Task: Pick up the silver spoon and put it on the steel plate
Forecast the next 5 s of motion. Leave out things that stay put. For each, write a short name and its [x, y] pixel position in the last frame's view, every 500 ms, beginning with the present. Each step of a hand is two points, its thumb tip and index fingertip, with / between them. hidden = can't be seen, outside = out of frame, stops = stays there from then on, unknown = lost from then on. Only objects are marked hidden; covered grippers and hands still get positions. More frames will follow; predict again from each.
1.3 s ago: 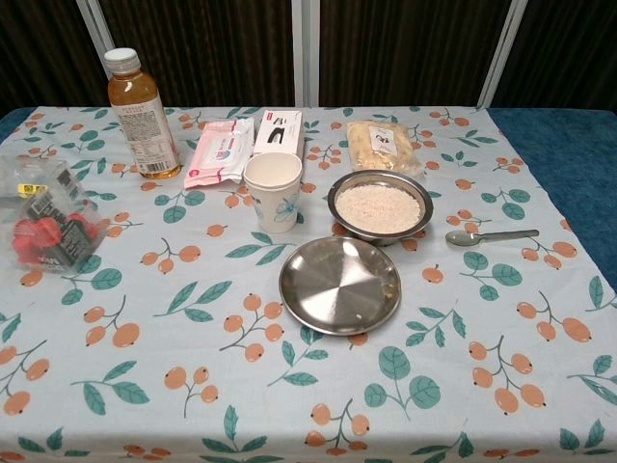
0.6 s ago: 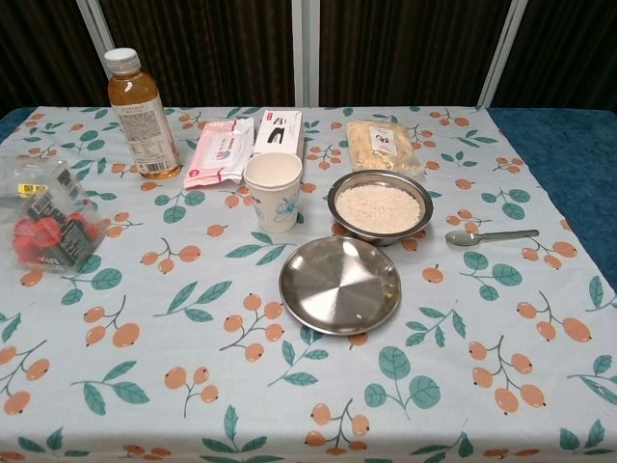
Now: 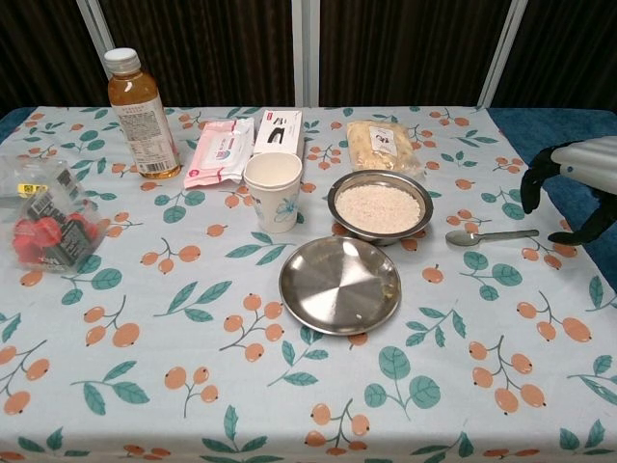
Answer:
silver spoon: [488, 236] [488, 236] [488, 236] [488, 238] [486, 215] [475, 186] [421, 180] [400, 190] [393, 188] [405, 175] [392, 151]
right robot hand: [550, 237]/[528, 210] [524, 244]/[505, 223] [517, 244]/[500, 227] [512, 244]/[499, 231] [510, 219]/[498, 209] [500, 185]/[488, 178] [448, 169]/[437, 165] [425, 176]/[416, 173] [417, 178]/[408, 174] [435, 169]/[425, 163] [421, 150]/[411, 144]

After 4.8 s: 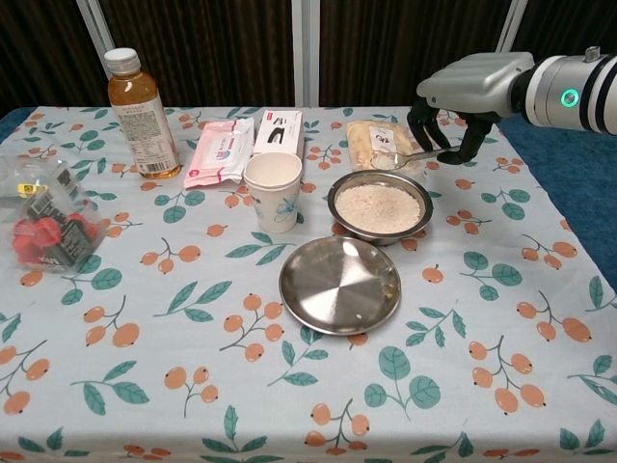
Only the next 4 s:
silver spoon: [410, 158] [351, 144] [303, 143] [287, 142] [282, 134] [299, 138] [347, 184] [363, 256] [339, 282]
right robot hand: [439, 157]/[429, 150] [381, 140]/[371, 134] [330, 128]/[319, 124] [306, 119]/[293, 116] [299, 113]/[286, 111] [321, 122]/[307, 118] [374, 184]/[363, 174] [389, 253]/[375, 240] [369, 262]/[338, 238]

